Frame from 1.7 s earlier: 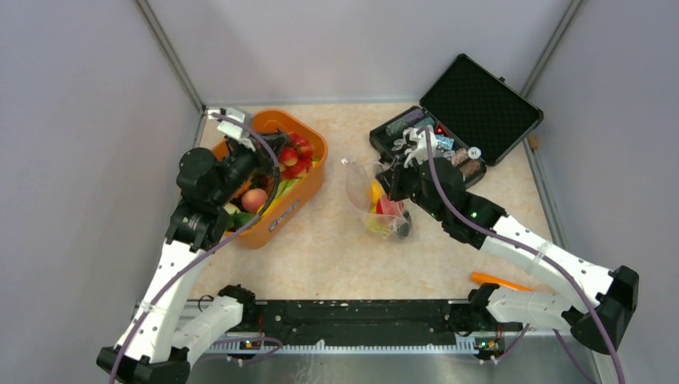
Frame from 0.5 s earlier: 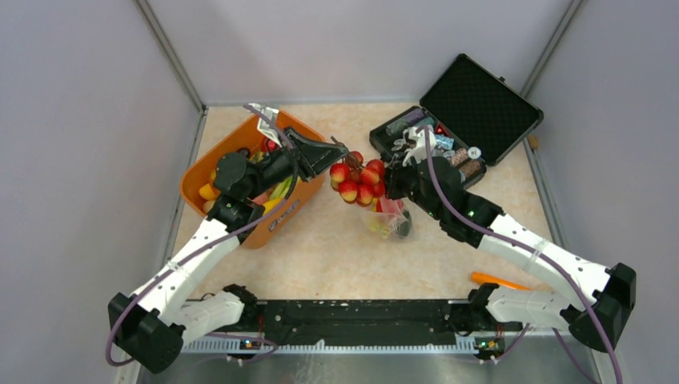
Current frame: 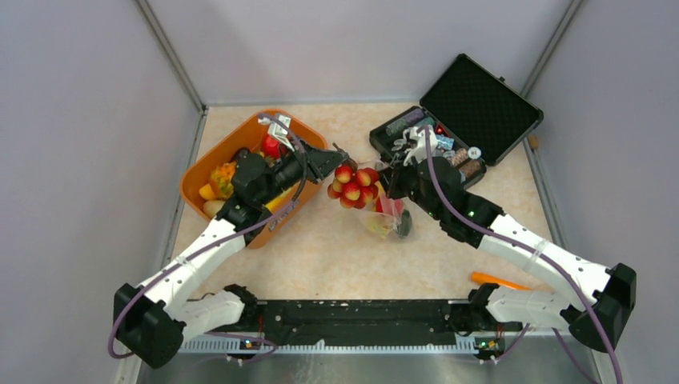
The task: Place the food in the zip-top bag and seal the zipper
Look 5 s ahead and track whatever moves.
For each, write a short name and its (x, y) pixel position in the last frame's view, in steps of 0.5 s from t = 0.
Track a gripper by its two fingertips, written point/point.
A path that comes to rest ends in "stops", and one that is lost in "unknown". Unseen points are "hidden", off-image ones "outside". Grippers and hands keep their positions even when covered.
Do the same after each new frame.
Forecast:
red lychee bunch: (353, 186) (358, 184) (360, 185) (360, 187) (362, 188) (366, 196) (377, 197) (379, 198) (372, 202) (360, 208) (358, 208)
clear zip-top bag: (379, 200) (379, 200) (378, 200) (375, 200) (373, 198) (375, 200) (381, 193) (381, 192) (378, 197) (365, 200) (362, 200)
dark green avocado: (403, 224) (402, 224) (400, 224) (395, 226) (392, 224) (395, 220) (407, 212) (409, 210) (402, 215) (376, 230) (369, 235)
robot's left gripper: (347, 153)/(347, 153) (367, 144)/(367, 144) (367, 151)/(367, 151) (357, 157)/(357, 157) (366, 153)/(366, 153) (352, 155)/(371, 160) (334, 143)/(366, 158) (334, 169)/(362, 182) (339, 192)/(352, 197) (333, 147)/(333, 147) (345, 161)/(345, 161)
robot's right gripper: (377, 172)/(377, 172) (372, 173)/(372, 173) (377, 172)/(377, 172) (377, 171)/(377, 171) (371, 172)/(371, 172) (373, 171)/(373, 171) (386, 155)/(386, 155) (379, 163)/(379, 163) (371, 163)/(371, 163) (373, 169)/(373, 169) (386, 172)/(386, 172)

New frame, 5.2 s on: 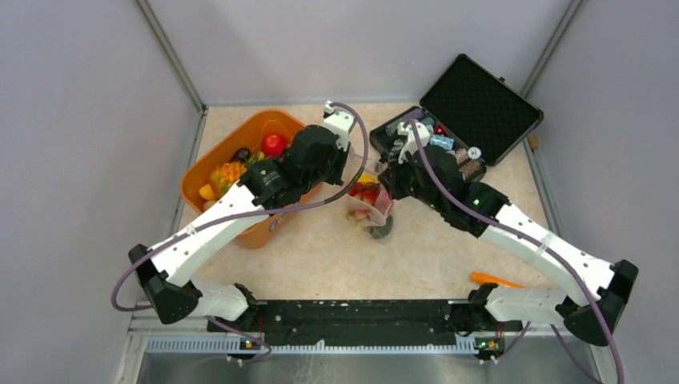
round red apple: (275, 145) (275, 145) (275, 145) (275, 145) (275, 145) (275, 145) (275, 146) (272, 144) (275, 147) (281, 146) (306, 163)
robot's left gripper: (344, 162)/(345, 162) (315, 155)/(348, 167) (255, 150)/(290, 151) (249, 158)/(280, 154) (260, 137)/(287, 132) (260, 141)/(286, 135) (263, 148)/(285, 142) (265, 151)/(282, 147) (263, 142)/(281, 138) (267, 140)/(284, 137) (291, 159)/(303, 164)
robot's right gripper: (380, 176)/(380, 176) (378, 169)/(378, 169) (372, 168)/(372, 168) (371, 169)/(371, 169) (369, 170)/(369, 170) (371, 171)/(371, 171) (370, 172)/(370, 172) stops

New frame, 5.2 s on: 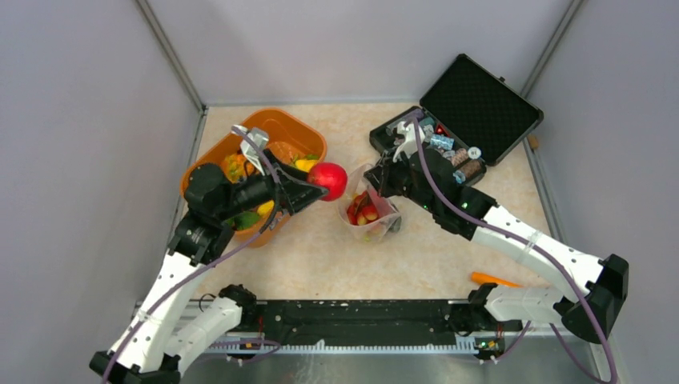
round red apple: (327, 181) (355, 191) (364, 192) (355, 189) (349, 188) (357, 201) (364, 215) (359, 209) (352, 188) (358, 188) (359, 190)
dark green avocado: (393, 223) (393, 223) (394, 223) (393, 222) (393, 222) (394, 219) (396, 217) (387, 221) (363, 231) (378, 236) (388, 241)
robot's left gripper: (319, 177)/(328, 188) (353, 190)/(365, 203) (352, 185)/(368, 198) (341, 182)/(359, 193) (335, 179)/(356, 190) (323, 174)/(351, 189) (329, 197)/(351, 208) (340, 186)/(340, 186) (354, 145)/(354, 145) (352, 156)/(352, 156) (350, 161)/(350, 161)
robot's right gripper: (366, 172)/(366, 172) (368, 172)/(368, 172) (374, 169)/(374, 169) (372, 169)/(372, 169) (370, 171)/(370, 171) (370, 171)/(370, 171) (369, 171)/(369, 171) (376, 170)/(376, 170) (385, 182)/(385, 182) (380, 183)/(380, 183) (381, 171)/(381, 171)

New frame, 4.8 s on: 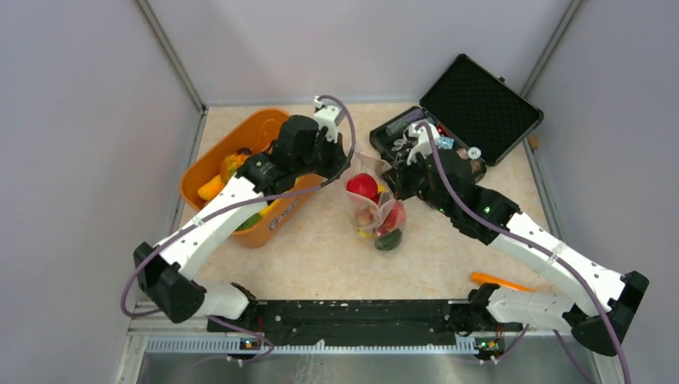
red lychee bunch: (367, 214) (361, 221) (356, 228) (352, 229) (352, 221) (353, 215) (359, 212) (376, 217) (390, 203) (384, 205) (379, 208)
clear zip-top bag: (375, 202) (370, 209) (365, 217) (361, 219) (360, 212) (360, 205) (363, 199) (378, 198) (392, 197) (386, 200) (382, 202)
round red apple: (362, 188) (353, 194) (345, 200) (341, 201) (345, 193) (348, 187) (351, 186) (364, 192) (377, 189) (371, 193) (366, 195)
dark green avocado: (388, 240) (388, 244) (388, 248) (386, 249) (381, 246) (378, 241) (379, 234) (389, 237) (422, 218) stops
robot's left gripper: (349, 162)/(349, 162) (352, 157)/(352, 157) (336, 168)/(336, 168) (318, 181)/(318, 181) (312, 172)/(312, 172) (326, 168)/(326, 168) (338, 176)/(338, 176) (367, 182)/(367, 182) (337, 161)/(359, 166) (277, 175)/(308, 176) (249, 197)/(279, 191)
robot's right gripper: (382, 174)/(382, 174) (388, 168)/(388, 168) (357, 189)/(357, 189) (347, 193)/(347, 193) (343, 185)/(343, 185) (374, 168)/(374, 168) (386, 163)/(386, 163) (404, 155)/(404, 155) (400, 159)/(400, 159) (378, 170)/(378, 170) (377, 170)/(377, 170)

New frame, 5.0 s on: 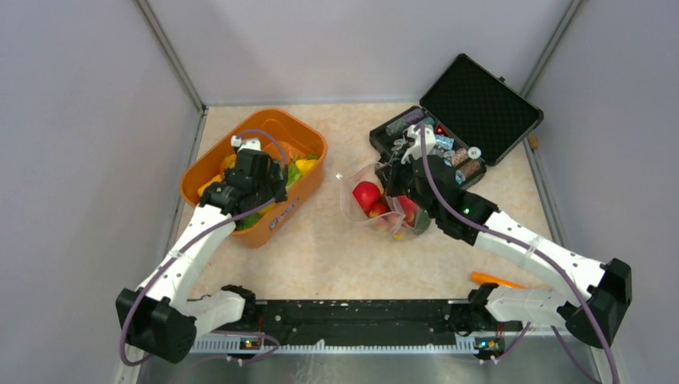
pink peach with leaf: hidden (255, 197) (255, 197) (260, 191) (272, 179) (294, 177) (325, 182) (354, 194) (366, 200) hidden hidden
robot's left gripper: (249, 197)/(279, 191) (245, 195)/(274, 189) (250, 199)/(266, 195) (250, 191)/(269, 187) (261, 182)/(279, 179) (285, 170)/(300, 170) (315, 175)/(324, 181) (349, 193)/(359, 199) (356, 193)/(370, 201) (347, 185)/(369, 199) (274, 172)/(307, 171)

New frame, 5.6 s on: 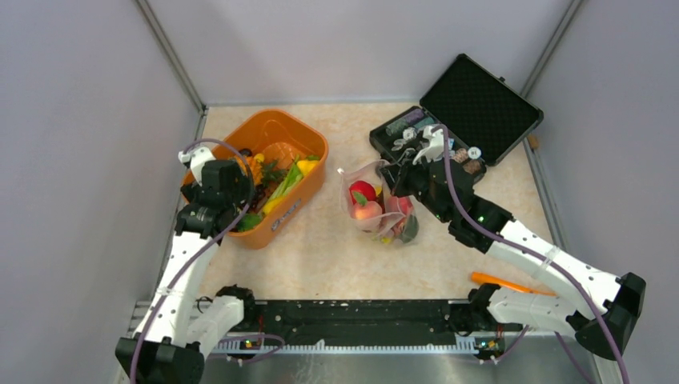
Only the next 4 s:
white radish with green leaves: (226, 213) (236, 213) (246, 212) (251, 209) (253, 201) (263, 188) (277, 174) (292, 160) (297, 154)
small toy pineapple: (244, 171) (249, 167) (254, 163) (262, 157) (263, 153) (262, 155) (260, 157) stops
yellow-orange mango: hidden hidden (220, 172) (228, 165) (236, 161) (235, 169) (233, 180) (231, 190) (229, 196)
robot's left gripper: (213, 202)/(242, 185) (217, 206)/(245, 190) (225, 207)/(253, 193) (246, 213)/(265, 204) (244, 200)/(263, 191) (252, 188)/(270, 181) (267, 171)/(284, 169) (273, 155)/(296, 153) (229, 150)/(260, 142)

